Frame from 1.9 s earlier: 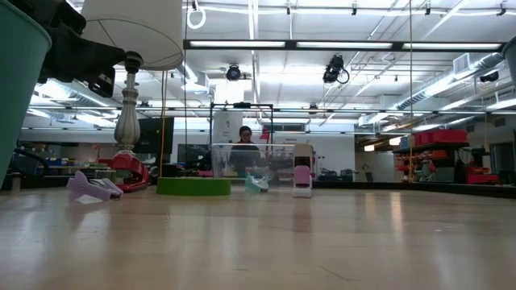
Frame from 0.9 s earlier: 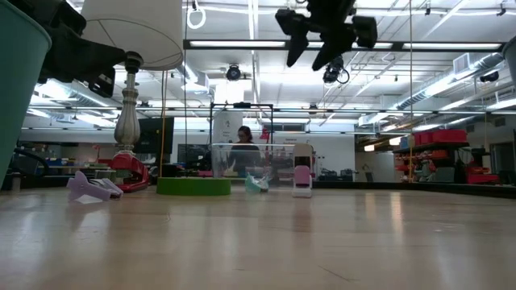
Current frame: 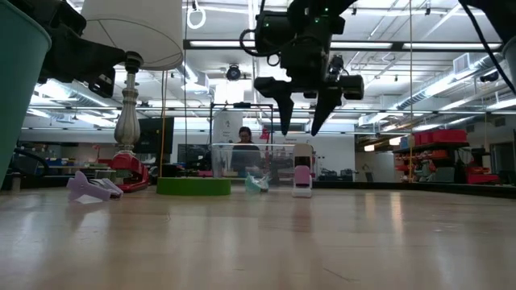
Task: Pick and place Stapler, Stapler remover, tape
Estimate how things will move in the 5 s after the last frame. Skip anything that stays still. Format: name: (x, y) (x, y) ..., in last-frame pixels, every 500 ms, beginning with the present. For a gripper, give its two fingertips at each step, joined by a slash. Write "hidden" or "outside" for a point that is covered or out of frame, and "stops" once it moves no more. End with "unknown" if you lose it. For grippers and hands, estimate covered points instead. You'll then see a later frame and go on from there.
pink and white stapler: (302, 171) (307, 170) (311, 170) (307, 164) (295, 135) (274, 73) (262, 23) (255, 10) (249, 6) (243, 4) (237, 2)
robot's left gripper: (123, 54)/(123, 54) (123, 54)/(123, 54) (123, 54)/(123, 54) (123, 54)/(123, 54) (123, 54)/(123, 54) (123, 54)/(123, 54) (123, 54)/(123, 54) (123, 54)/(123, 54) (123, 54)/(123, 54) (119, 10)/(119, 10) outside
robot's right gripper: (313, 141)/(286, 139) (318, 173)/(290, 170) (325, 188)/(301, 185) (316, 187)/(300, 184) (297, 157)/(283, 152) (270, 80)/(261, 74) (253, 9)/(249, 8) outside outside outside outside

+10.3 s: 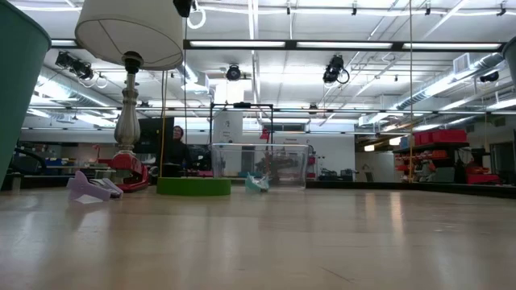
teal plastic basket: (18, 85) (18, 85) (18, 85) (18, 85) (18, 85) (18, 85) (18, 85) (21, 91) (24, 98) stops
robot's left gripper: outside outside outside outside outside outside outside outside outside outside (64, 120)/(25, 97)

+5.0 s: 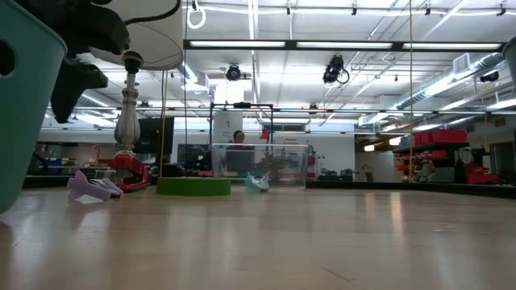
red stapler: (129, 172) (129, 172) (129, 172) (129, 172) (129, 172) (129, 172) (129, 172) (130, 172) (131, 172) (127, 171) (119, 155)
robot's left gripper: (64, 120)/(25, 97) (125, 123)/(87, 125) (152, 123)/(132, 128) (147, 128)/(147, 130) (133, 135)/(159, 130) (127, 150)/(155, 147) (121, 167)/(151, 166) (124, 167)/(150, 166) (129, 167)/(145, 166) (125, 164)/(140, 164) (123, 147)/(136, 145)

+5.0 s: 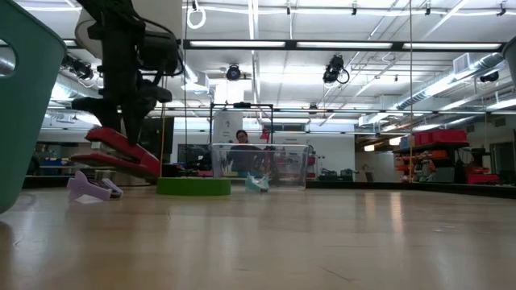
red stapler: (119, 155) (125, 128) (129, 112) (151, 71) (172, 31) hidden hidden hidden hidden hidden hidden
robot's left gripper: (123, 147)/(136, 145) (129, 122)/(141, 116) (131, 103)/(140, 95) (156, 68)/(159, 53) (172, 17)/outside outside outside outside outside outside outside

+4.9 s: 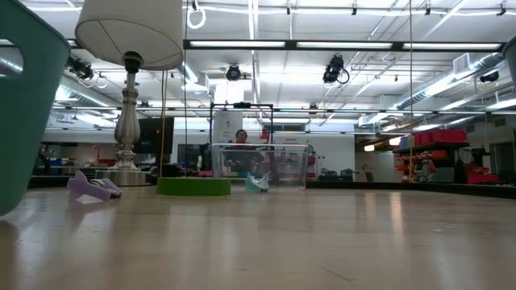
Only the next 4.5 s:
robot's left gripper: outside outside outside outside (62, 99)/(23, 61) (103, 109)/(71, 84) (135, 111)/(105, 96) (142, 114)/(103, 98) (127, 152)/(76, 139) (117, 185)/(67, 182)

